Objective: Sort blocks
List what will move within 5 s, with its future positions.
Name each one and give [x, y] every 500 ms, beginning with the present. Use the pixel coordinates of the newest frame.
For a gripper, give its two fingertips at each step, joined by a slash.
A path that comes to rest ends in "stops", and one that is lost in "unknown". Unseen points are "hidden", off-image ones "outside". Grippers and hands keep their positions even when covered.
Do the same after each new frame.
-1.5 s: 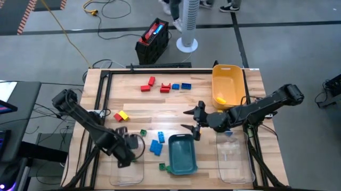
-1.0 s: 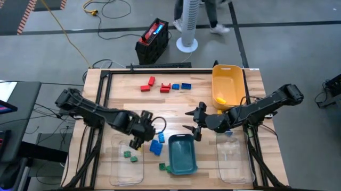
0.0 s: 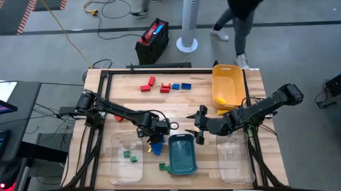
robot's left gripper: [162, 129]/[154, 131] [162, 131]/[155, 133] [167, 128]/[161, 130] [167, 122]/[164, 128] [162, 127]/[162, 134] [162, 129]/[160, 136] [161, 115]/[159, 122] [159, 115]/[159, 122] [157, 115]/[150, 119] [161, 120]/[154, 121] [161, 124]/[154, 124]

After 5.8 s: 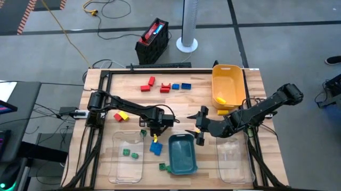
light blue brick: hidden hidden [168, 135] hidden hidden hidden [179, 152] stops
blue brick: [154, 146] [154, 146] [154, 146] [154, 146] [154, 146] [154, 146] [154, 146] hidden hidden hidden [155, 137]
robot's left gripper: [159, 123]/[155, 123] [162, 117]/[158, 118] [172, 133]/[169, 138] [183, 148]/[181, 153] [184, 150]/[183, 155] [182, 148]/[181, 154] [179, 143]/[176, 151] [152, 140]/[151, 148] [155, 140]/[153, 152] [156, 136]/[153, 147] [158, 113]/[155, 124]
robot's right gripper: [185, 131]/[187, 119] [191, 127]/[193, 115] [193, 130]/[197, 118] [198, 126]/[201, 114] [199, 125]/[203, 113] [200, 123]/[204, 111] [201, 124]/[206, 112] [202, 125]/[206, 113] [198, 128]/[203, 116] stops

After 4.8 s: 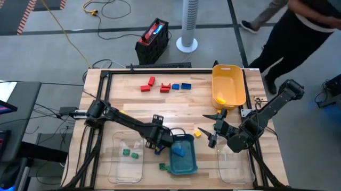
blue brick: [154, 145] [156, 129] hidden hidden hidden hidden hidden hidden hidden hidden [167, 138]
robot's left gripper: [158, 123]/[155, 134] [155, 114]/[154, 124] [158, 124]/[157, 133] [156, 112]/[154, 121] [153, 103]/[150, 113] [157, 115]/[148, 117] [157, 114]/[148, 113] [157, 113]/[149, 113] [155, 114]/[151, 114] [159, 111]/[155, 112] [169, 128]/[165, 129]

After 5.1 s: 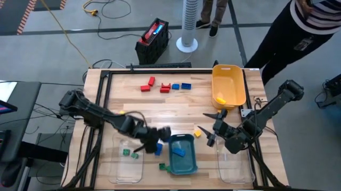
blue brick: [167, 138] [175, 150] hidden hidden hidden [177, 162] stops
robot's left gripper: [169, 136]/[165, 137] [177, 150]/[174, 151] [184, 152]/[179, 154] [182, 151]/[177, 153] [182, 152]/[176, 155] [180, 146]/[173, 150] [154, 144]/[150, 150] [158, 144]/[156, 151] [160, 146]/[158, 152] [159, 144]/[158, 150] [160, 125]/[159, 131]

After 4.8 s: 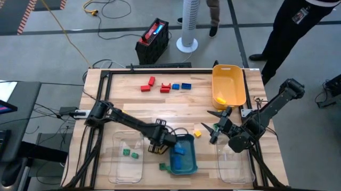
robot's left gripper: [160, 132]/[158, 138] [160, 113]/[159, 119] [158, 102]/[156, 107] [157, 107]/[152, 109] [159, 102]/[150, 105] [162, 100]/[154, 103] [164, 100]/[156, 102] [161, 101]/[157, 102] [164, 110]/[160, 112] [178, 157]/[173, 161] [184, 149]/[182, 153]

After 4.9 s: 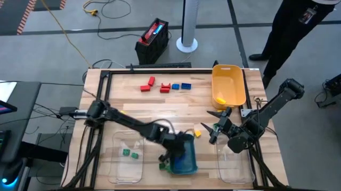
robot's left gripper: [183, 153]/[180, 157] [181, 147]/[179, 151] [183, 145]/[177, 155] [163, 131]/[160, 140] [148, 115]/[148, 124] [144, 105]/[145, 114] stops
robot's right gripper: [201, 123]/[207, 112] [201, 123]/[207, 112] [201, 123]/[207, 112] [201, 124]/[207, 113] [194, 129]/[197, 119] [200, 136]/[202, 126] [199, 139]/[197, 129] [198, 138]/[197, 131] [200, 135]/[200, 130] [210, 125]/[211, 120] [218, 130]/[219, 125]

